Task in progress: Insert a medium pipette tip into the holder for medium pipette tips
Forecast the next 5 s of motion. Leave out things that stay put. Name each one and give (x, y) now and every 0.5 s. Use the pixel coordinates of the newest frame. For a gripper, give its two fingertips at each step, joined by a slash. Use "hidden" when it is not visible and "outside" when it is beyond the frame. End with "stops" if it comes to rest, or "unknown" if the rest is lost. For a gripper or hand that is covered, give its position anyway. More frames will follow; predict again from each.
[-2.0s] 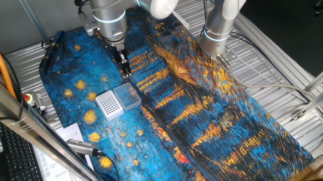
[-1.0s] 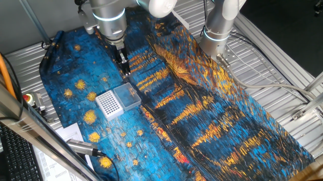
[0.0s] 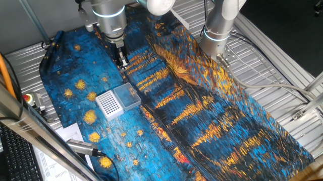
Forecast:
gripper: (123, 70)/(123, 70) (123, 70)/(123, 70) (123, 69)/(123, 69) (121, 68)/(121, 68) (121, 67)/(121, 67) (121, 69)/(121, 69) (121, 80)/(121, 80) (113, 93)/(113, 93) (111, 97)/(111, 97) stops

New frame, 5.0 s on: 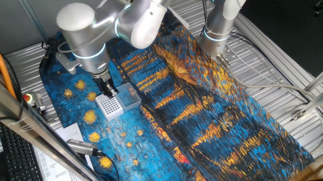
gripper: (111, 97)/(111, 97) (113, 108)/(113, 108) (113, 115)/(113, 115) (114, 119)/(112, 115) (111, 122)/(109, 119) (109, 129)/(106, 126) (108, 130)/(106, 127) (105, 135)/(103, 131) (108, 135)/(106, 132) (106, 138)/(104, 135) (105, 138)/(103, 134)

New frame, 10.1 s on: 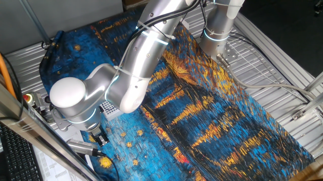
clear pipette tip: (105, 140) (105, 140) (107, 137) (107, 130) (106, 124) (104, 122) (102, 120) (101, 117) (103, 115) (106, 113) (110, 111)
gripper: (105, 142)/(103, 139) (104, 140)/(103, 139) (104, 137)/(103, 136) (104, 130)/(103, 129) (104, 123)/(102, 123) (104, 121)/(103, 121) (104, 120)/(103, 121) (104, 118)/(102, 119) (105, 115)/(104, 115) (107, 114)/(106, 114) (111, 112)/(110, 112)

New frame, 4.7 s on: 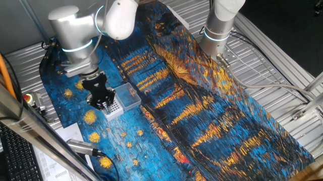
clear pipette tip: (108, 112) (111, 111) (112, 111) (112, 111) (113, 110) (114, 110) (114, 110) stops
gripper: (109, 113)/(108, 113) (111, 112)/(110, 113) (113, 112)/(112, 112) (113, 112)/(112, 113) (114, 112)/(113, 113) (115, 112)/(114, 112) (115, 111)/(114, 112) (115, 111)/(114, 112) (115, 110)/(114, 110) stops

